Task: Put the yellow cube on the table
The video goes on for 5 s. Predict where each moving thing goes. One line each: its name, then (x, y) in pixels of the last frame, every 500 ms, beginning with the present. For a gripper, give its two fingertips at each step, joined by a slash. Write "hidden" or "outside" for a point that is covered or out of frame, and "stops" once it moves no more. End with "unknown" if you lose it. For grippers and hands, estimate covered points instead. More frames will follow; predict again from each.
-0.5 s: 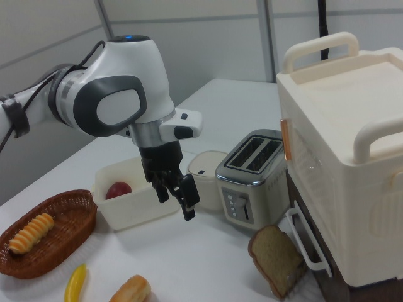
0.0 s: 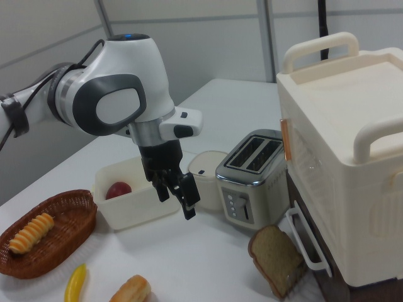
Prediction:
gripper: (191, 217)/(167, 201) (191, 217)/(167, 201) (191, 217)/(167, 201) (191, 217)/(167, 201) (191, 218)/(167, 202) (181, 224)/(154, 212) (159, 237)/(131, 229) (156, 244)/(129, 235) (200, 270)/(172, 253) outside/(199, 294) outside

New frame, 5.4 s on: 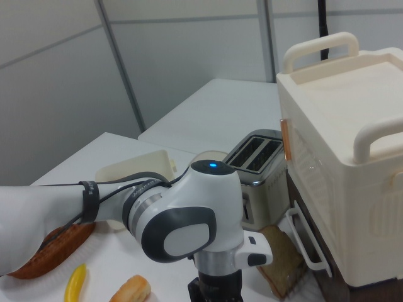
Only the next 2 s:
gripper: outside (203, 296)/(183, 287) (173, 262)/(159, 256) (175, 249)/(154, 240) (194, 230)/(173, 217)

